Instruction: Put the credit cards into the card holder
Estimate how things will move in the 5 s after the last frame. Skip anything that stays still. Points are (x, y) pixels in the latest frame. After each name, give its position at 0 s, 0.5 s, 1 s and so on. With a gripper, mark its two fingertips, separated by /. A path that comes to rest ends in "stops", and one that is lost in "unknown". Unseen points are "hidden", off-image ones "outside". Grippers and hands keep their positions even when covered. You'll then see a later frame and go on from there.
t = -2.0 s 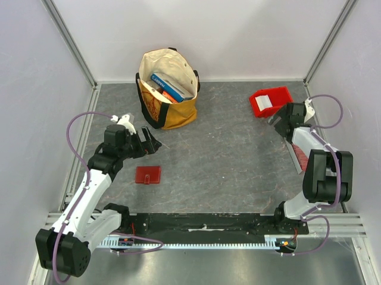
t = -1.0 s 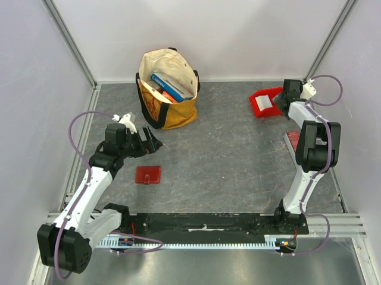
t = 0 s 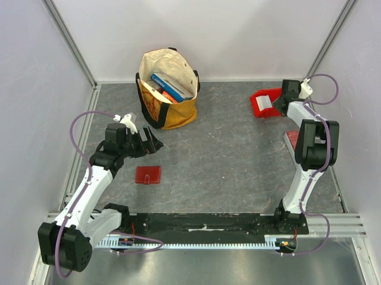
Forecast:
red plastic bin: (271, 102) (269, 103) (264, 107) (251, 119) (236, 133) (227, 141) (221, 144) stops
red leather card holder: (148, 175) (148, 175) (148, 175) (148, 175) (148, 175) (148, 175) (148, 175) (148, 175) (157, 175) (175, 185) (188, 198)
stack of white cards: (264, 102) (262, 104) (259, 110) (246, 123) (231, 138) (220, 146) (213, 149) stops
robot's left gripper: (146, 148)/(162, 144) (147, 149)/(162, 144) (147, 148)/(163, 144) (148, 149)/(163, 145) (147, 154)/(162, 149) (147, 166)/(160, 159) (144, 169)/(158, 161) (139, 172)/(154, 162) (143, 168)/(157, 160) (180, 190)/(194, 186) (170, 178)/(187, 174)
robot's right gripper: (278, 106)/(282, 110) (277, 107)/(280, 110) (275, 111)/(277, 113) (263, 122)/(265, 124) (246, 138)/(248, 140) (235, 147)/(237, 149) (225, 149)/(230, 154) (224, 136)/(237, 143) (221, 155)/(235, 157) (222, 177)/(232, 177) (217, 200)/(226, 199)

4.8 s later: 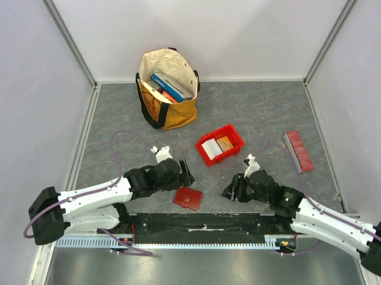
red leather card holder: (188, 198) (188, 198) (188, 198) (188, 198) (188, 198) (192, 198) (201, 198) (201, 198) (200, 196) (201, 192) (199, 189)
robot's left gripper: (175, 183)/(193, 179) (164, 178)/(181, 174) (167, 181)/(184, 178) (169, 179)/(186, 177) (179, 179)/(193, 179) (184, 186)/(195, 186) (190, 197)/(201, 197) (189, 197)/(197, 196) (191, 196)/(197, 195) (179, 191)/(190, 188) (191, 189)/(198, 189)
robot's right gripper: (220, 195)/(228, 195) (205, 181)/(215, 181) (203, 168)/(212, 167) (201, 172)/(210, 170) (192, 215)/(198, 211) (193, 205)/(199, 204) (204, 188)/(211, 188) (205, 200)/(211, 199) (206, 200)/(206, 200) (209, 197)/(209, 197) (206, 194)/(206, 194)

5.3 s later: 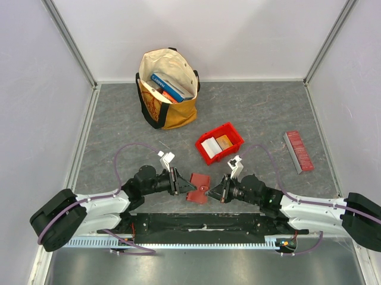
red leather card holder: (198, 188) (197, 188) (198, 195) (198, 200) (196, 202) (195, 202) (193, 196) (192, 189) (191, 186) (191, 184) (192, 182)
robot's left gripper: (195, 187)/(196, 188) (195, 187)/(195, 187) (198, 198)/(198, 198) (198, 198)/(198, 198) (196, 199)/(196, 199) (195, 199)/(195, 199) (192, 193)/(192, 193) (190, 186)/(190, 186) (189, 179)/(189, 179) stops
robot's right gripper: (205, 194)/(205, 194) (208, 189)/(212, 187) (208, 201)/(211, 198) (202, 205)/(204, 203) (199, 207)/(202, 203) (193, 214)/(193, 214) (197, 213)/(198, 212) (202, 198)/(204, 197) (207, 200)/(212, 197) (201, 178)/(202, 178) (205, 190)/(206, 190)

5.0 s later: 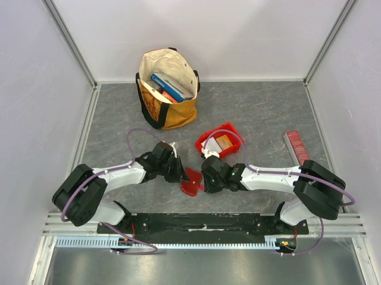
robot's left gripper: (187, 180)/(189, 180) (181, 184)/(190, 181) (186, 162)/(199, 159) (194, 157)/(196, 157) (200, 155)/(201, 154) stops
robot's right gripper: (205, 190)/(206, 190) (211, 189)/(213, 188) (208, 137)/(226, 135) (209, 137)/(223, 135) (208, 140)/(221, 139) (206, 142)/(219, 142) (207, 143)/(216, 143) (210, 143)/(217, 143) (211, 143)/(217, 143) (209, 141)/(220, 141) (209, 143)/(222, 143)

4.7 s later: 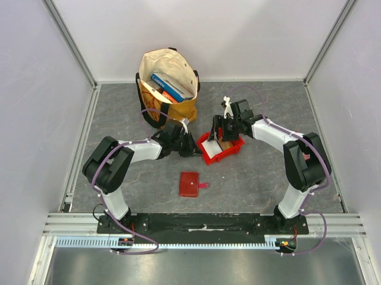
robot's right gripper: (209, 140)/(221, 140) (209, 145)/(220, 144) (209, 142)/(219, 142) (212, 142)/(217, 142) (215, 142)/(216, 142) (212, 143)/(214, 143) (211, 139)/(222, 139) (209, 144)/(220, 145) (209, 144)/(217, 144) (213, 141)/(216, 142) (217, 140)/(217, 140)

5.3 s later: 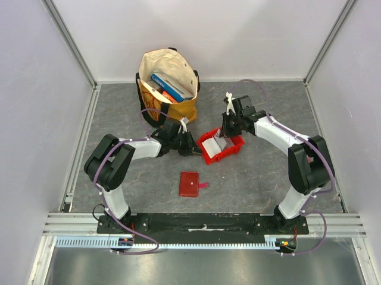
silver credit card: (220, 140) (227, 139) (227, 180) (224, 186) hidden (203, 179) (202, 181) (203, 183) (201, 182) (191, 181) (185, 179)
robot's left gripper: (202, 153)/(202, 153) (196, 151)/(201, 149) (178, 163)/(188, 160) (171, 168)/(183, 165) (177, 168)/(177, 168) (174, 176)/(174, 176) (174, 179)/(174, 179) (176, 181)/(176, 181) (178, 182)/(178, 182) (179, 181)/(179, 181) (173, 180)/(173, 180)
robot's right gripper: (220, 136)/(220, 136) (227, 135)/(227, 135) (227, 181)/(227, 181) (224, 186)/(224, 186) (220, 183)/(220, 183) (200, 180)/(200, 180) (201, 180)/(201, 180) (203, 183)/(203, 183) (199, 182)/(199, 182) (189, 180)/(189, 180) (179, 183)/(179, 183)

